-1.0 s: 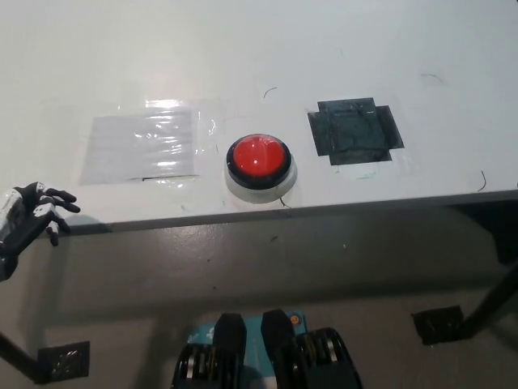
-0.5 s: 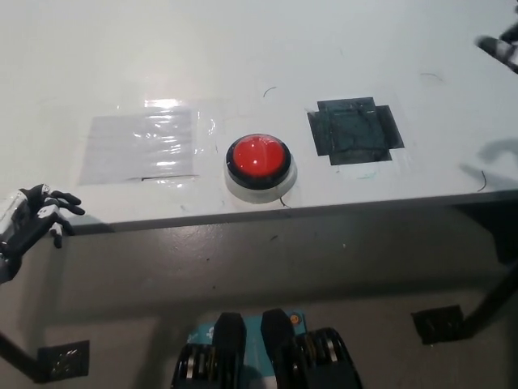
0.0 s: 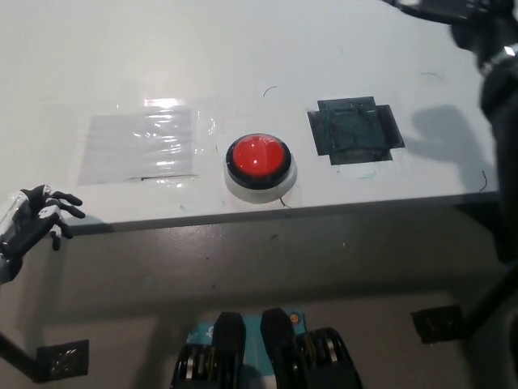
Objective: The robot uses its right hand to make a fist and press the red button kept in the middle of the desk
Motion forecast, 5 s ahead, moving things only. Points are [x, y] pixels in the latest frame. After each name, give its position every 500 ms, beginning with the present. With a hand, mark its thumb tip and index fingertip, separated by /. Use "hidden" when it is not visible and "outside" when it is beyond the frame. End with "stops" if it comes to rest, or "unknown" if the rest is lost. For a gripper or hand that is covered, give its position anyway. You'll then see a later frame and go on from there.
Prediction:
left robot hand: [70, 237]/[83, 216] [77, 229]/[87, 208] [77, 227]/[89, 207] [80, 219]/[92, 199] [82, 211]/[93, 192] [80, 209]/[91, 188] [76, 210]/[87, 191] [74, 220]/[86, 199] [73, 228]/[87, 206] [69, 236]/[81, 216] [67, 236]/[78, 215]
right robot hand: [377, 0]/[409, 0] [202, 12]/[232, 11] [205, 81]/[244, 74] [208, 114]/[244, 105] [195, 151]/[232, 141] [206, 154]/[242, 145] [206, 153]/[243, 145] [194, 97]/[235, 86] [213, 50]/[251, 39] [329, 0]/[364, 0] [422, 43]/[445, 36]

